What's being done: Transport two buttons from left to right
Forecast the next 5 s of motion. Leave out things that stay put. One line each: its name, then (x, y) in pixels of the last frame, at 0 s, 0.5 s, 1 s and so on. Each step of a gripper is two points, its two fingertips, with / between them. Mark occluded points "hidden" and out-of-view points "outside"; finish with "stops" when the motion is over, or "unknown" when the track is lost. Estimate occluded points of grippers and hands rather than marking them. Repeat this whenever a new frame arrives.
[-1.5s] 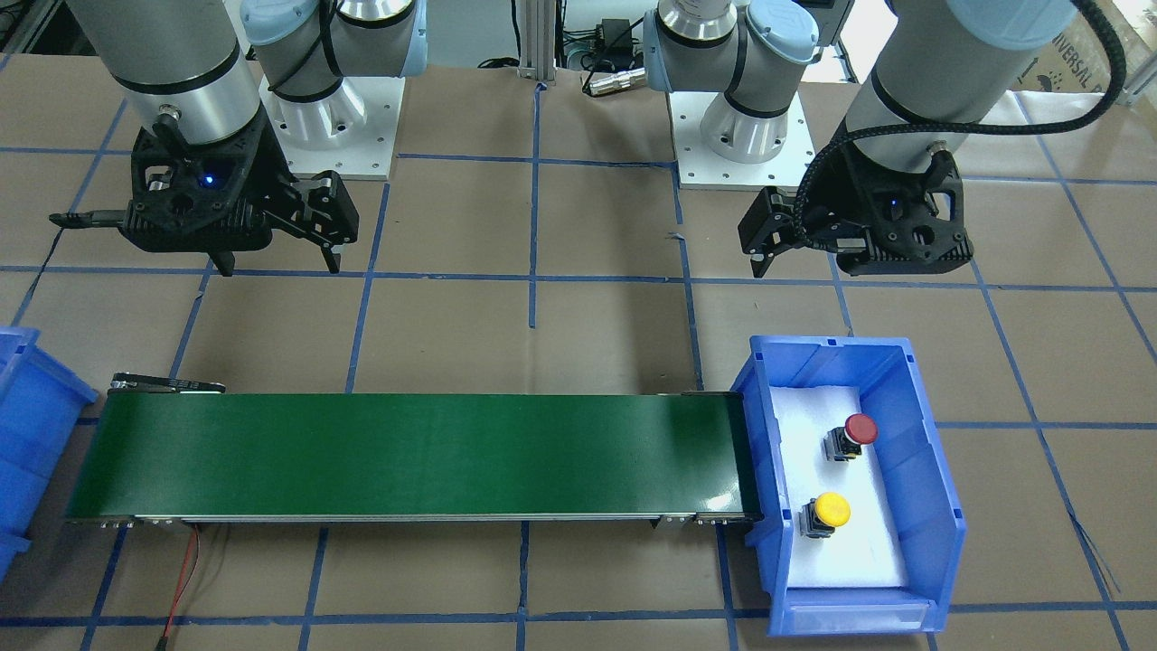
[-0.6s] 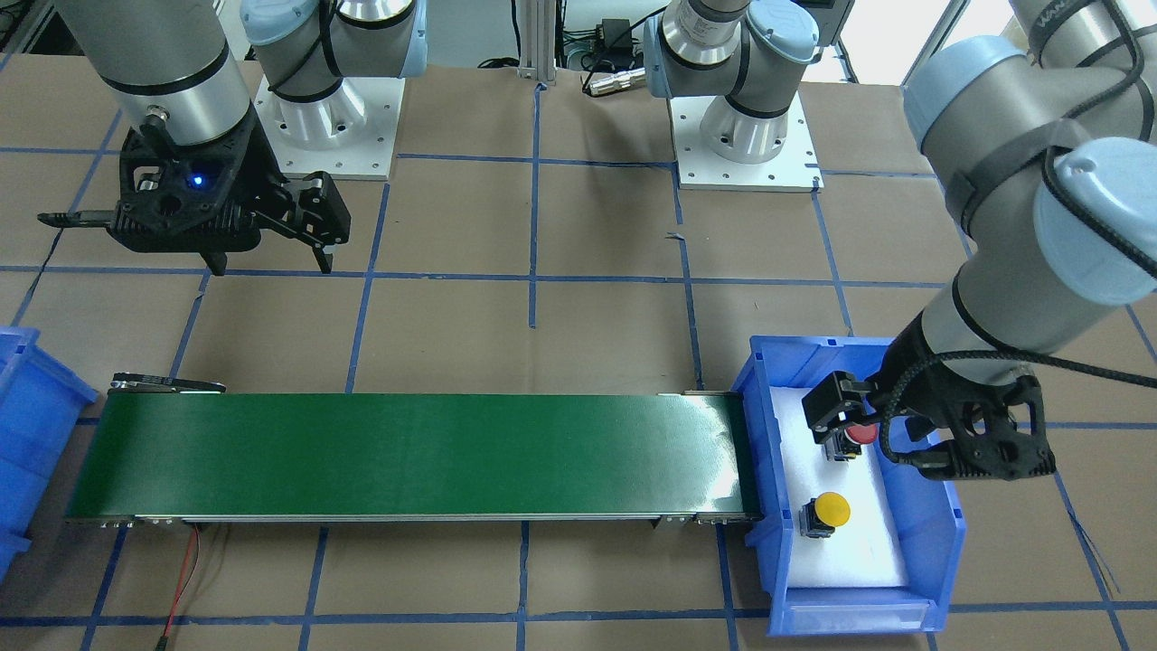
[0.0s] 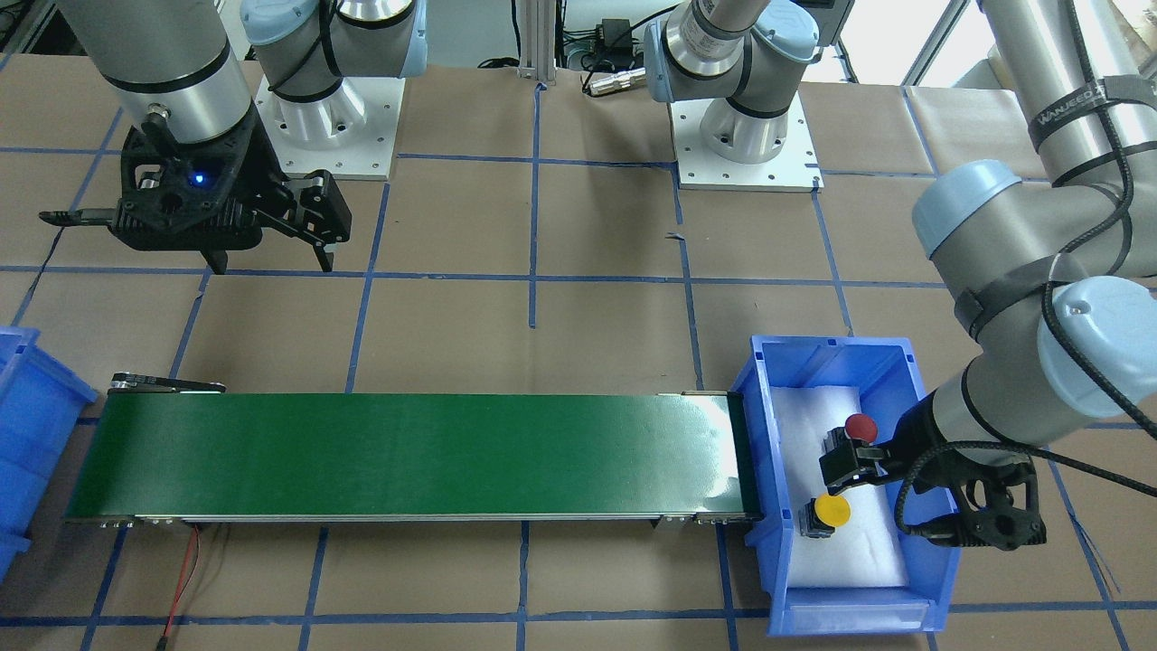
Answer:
yellow push button: (826, 515) (826, 515) (826, 515) (826, 515) (851, 506) (848, 495) (786, 483) (724, 471) (673, 461) (652, 456) (636, 453)
robot's left gripper: (910, 485)/(832, 487) (893, 517)/(819, 518) (862, 522)/(799, 524) (849, 510)/(803, 511) (848, 510)/(824, 511) (871, 478)/(844, 478) (790, 429)/(761, 427) (707, 449)/(680, 450) (689, 453)/(663, 455) (666, 450)/(640, 452) (685, 442)/(615, 450)

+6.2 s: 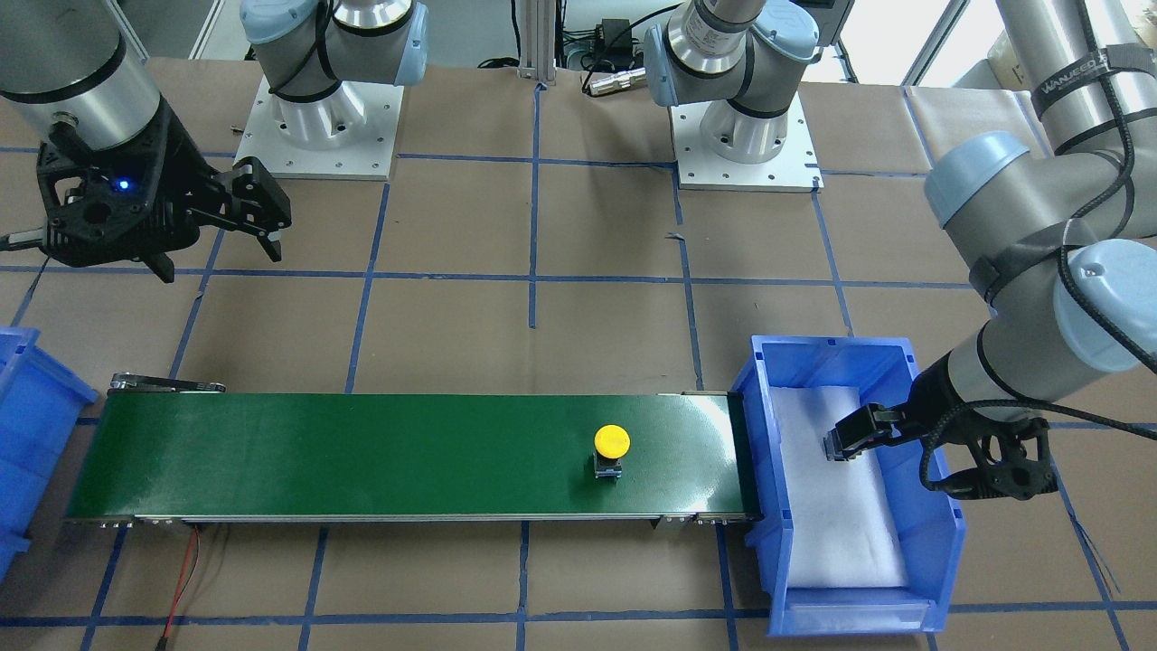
yellow push button: (609, 452) (597, 452) (585, 452) (573, 452) (560, 452) (547, 452) (534, 452) (523, 452) (511, 452) (498, 452) (486, 452)
red push button: (850, 438) (850, 438) (850, 438) (851, 439) (846, 439) (812, 437) (773, 438) (722, 448) (671, 458) (653, 460) (643, 458)
robot's left gripper: (916, 444)/(844, 450) (889, 428)/(821, 431) (880, 426)/(815, 429) (869, 430)/(821, 433) (864, 439)/(834, 441) (853, 437)/(819, 436) (774, 427)/(739, 428) (692, 446)/(659, 450) (670, 455)/(638, 458) (665, 450)/(634, 452) (692, 449)/(629, 455)
robot's right gripper: (275, 256)/(177, 274) (212, 266)/(116, 312) (156, 304)/(74, 370) (147, 322)/(105, 395) (157, 343)/(137, 417) (161, 352)/(142, 425) (166, 389)/(145, 460) (167, 400)/(145, 473) (165, 399)/(141, 472) (175, 393)/(153, 464) (185, 391)/(164, 462)

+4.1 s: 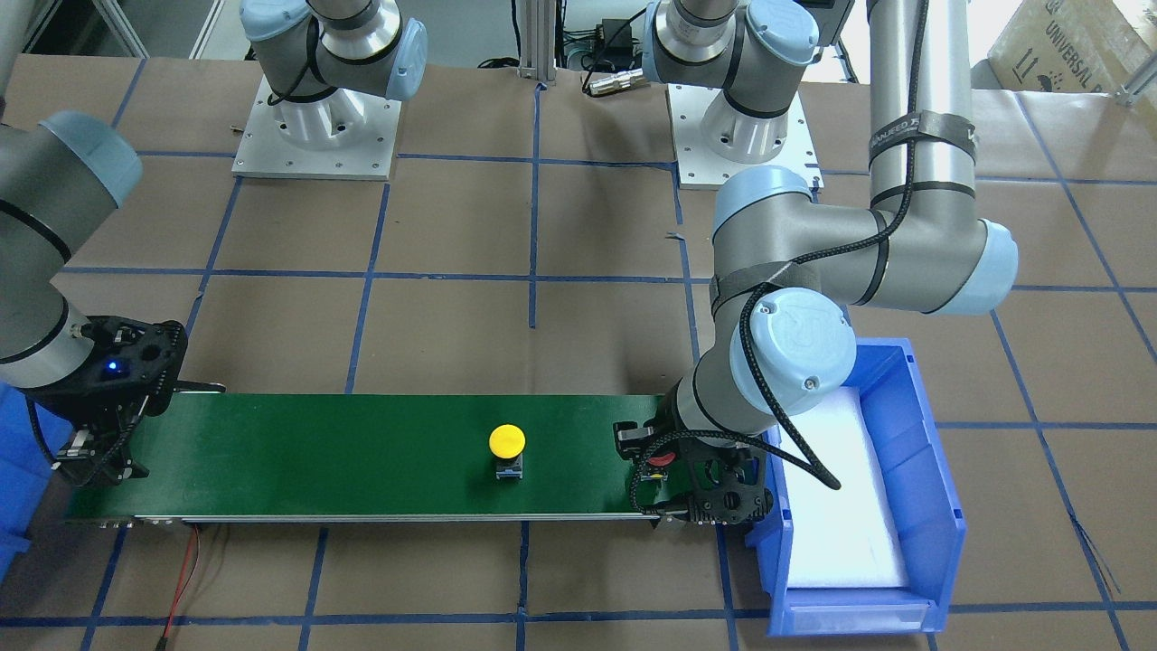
yellow push button: (508, 452) (495, 452) (483, 452) (472, 452) (460, 452) (448, 452) (436, 452) (425, 452) (414, 452) (402, 452) (390, 452)
red push button: (658, 461) (651, 460) (640, 458) (628, 456) (617, 455) (605, 454) (594, 454) (582, 454) (571, 454) (559, 454) (548, 454)
robot's left gripper: (669, 453)/(637, 456) (667, 449)/(633, 452) (698, 449)/(634, 455) (763, 423)/(691, 431) (854, 343)/(772, 348) (865, 301)/(780, 306) (873, 290)/(786, 297) (862, 278)/(775, 282) (860, 269)/(773, 272) (859, 257)/(773, 260) (861, 260)/(774, 263)
robot's right gripper: (165, 399)/(141, 472) (180, 390)/(159, 461) (184, 393)/(163, 464) (184, 397)/(163, 467) (185, 397)/(164, 467) (185, 397)/(164, 467) (184, 397)/(163, 468) (184, 397)/(163, 467) (185, 397)/(163, 467) (185, 397)/(163, 468) (173, 397)/(150, 468)

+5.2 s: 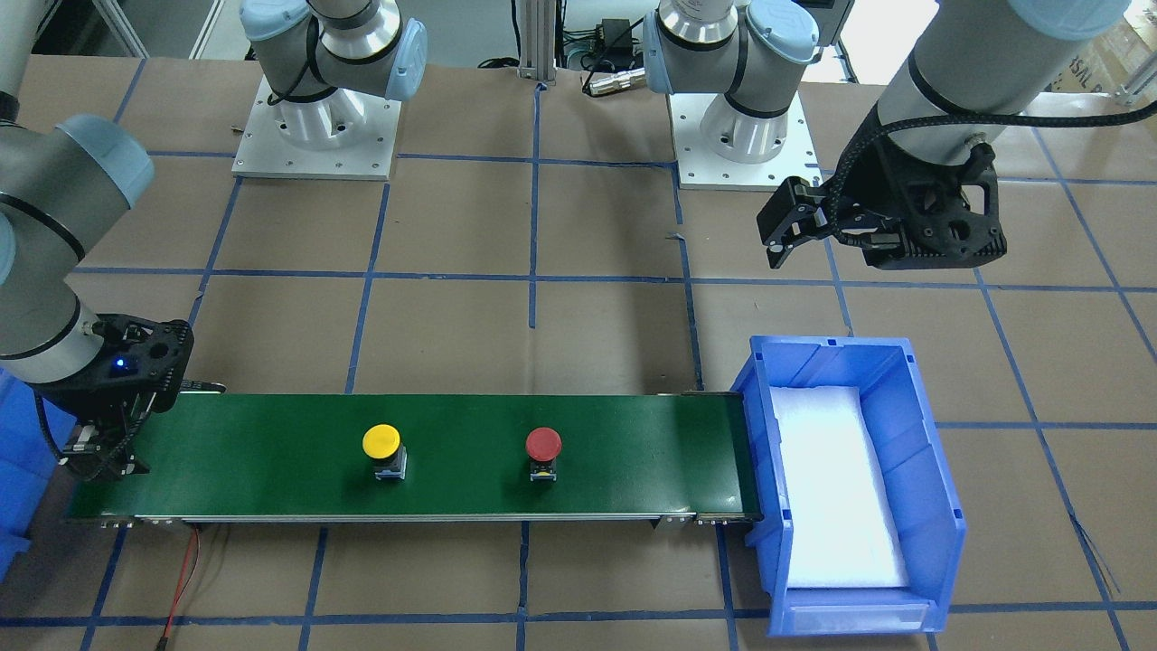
yellow push button: (385, 452) (373, 452) (361, 452) (348, 452) (336, 452) (324, 452) (312, 452) (300, 452) (288, 452) (276, 452) (264, 452)
red push button: (542, 454) (530, 454) (518, 454) (506, 454) (495, 454) (483, 454) (471, 454) (459, 454) (448, 454) (436, 454) (425, 454)
robot's right gripper: (167, 397)/(143, 468) (167, 397)/(143, 468) (174, 402)/(150, 473) (181, 406)/(158, 477) (181, 407)/(157, 478) (176, 407)/(150, 478) (174, 408)/(148, 479) (173, 409)/(146, 481) (174, 410)/(147, 481) (178, 415)/(151, 486) (190, 422)/(162, 492)

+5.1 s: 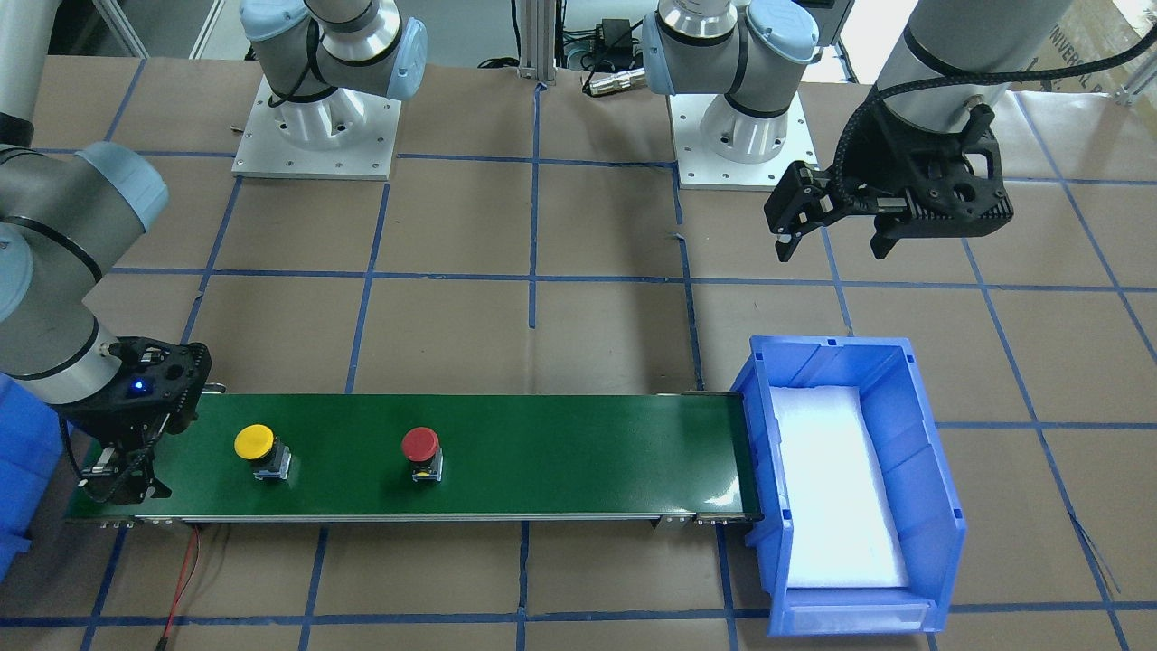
yellow push button: (262, 452) (251, 452) (240, 452) (228, 452) (217, 452) (205, 452) (196, 454) (188, 456) (180, 457) (134, 447) hidden
red push button: (423, 454) (412, 454) (401, 454) (389, 454) (378, 454) (366, 454) (355, 454) (345, 455) (334, 456) (322, 456) (311, 456)
robot's right gripper: (191, 422)/(164, 492) (193, 421)/(166, 491) (194, 417)/(168, 488) (192, 418)/(166, 489) (193, 419)/(167, 489) (194, 418)/(169, 488) (195, 417)/(169, 488) (194, 419)/(169, 487) (193, 428)/(174, 482) (171, 441)/(158, 474) (20, 419)/outside

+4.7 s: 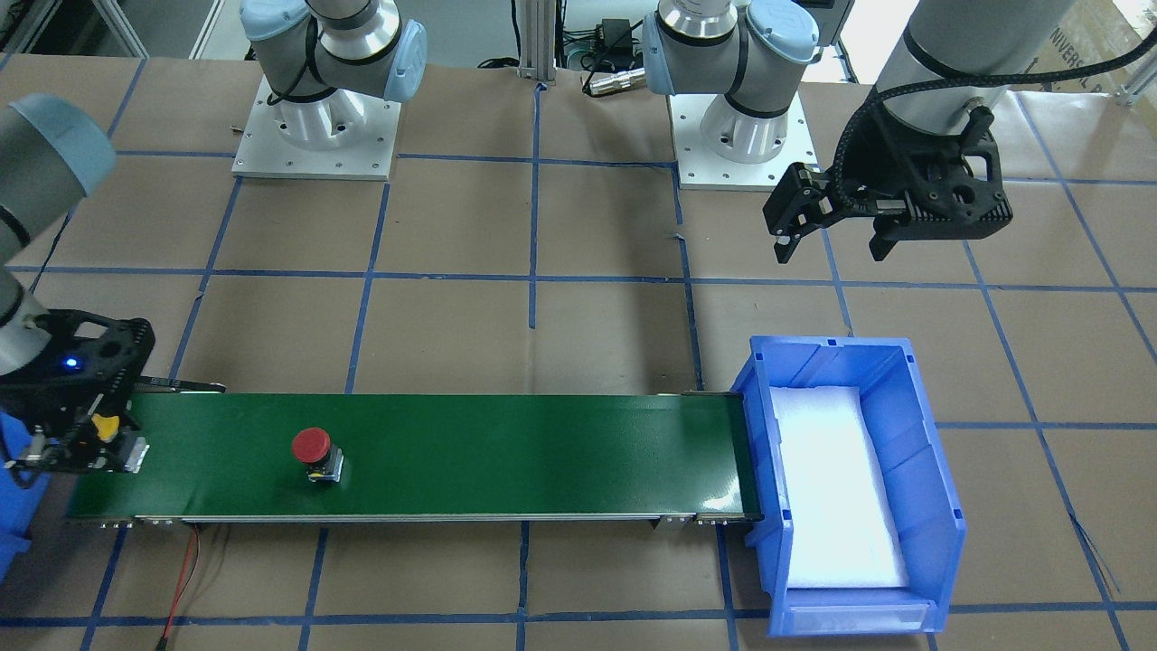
red push button: (318, 456) (307, 456) (296, 456) (285, 456) (275, 456) (265, 456) (254, 456) (243, 456) (234, 457) (226, 459) (217, 459)
robot's right gripper: (137, 433)/(122, 467) outside outside outside outside outside (24, 415)/outside (174, 443)/(152, 521) (210, 431)/(191, 504) stops

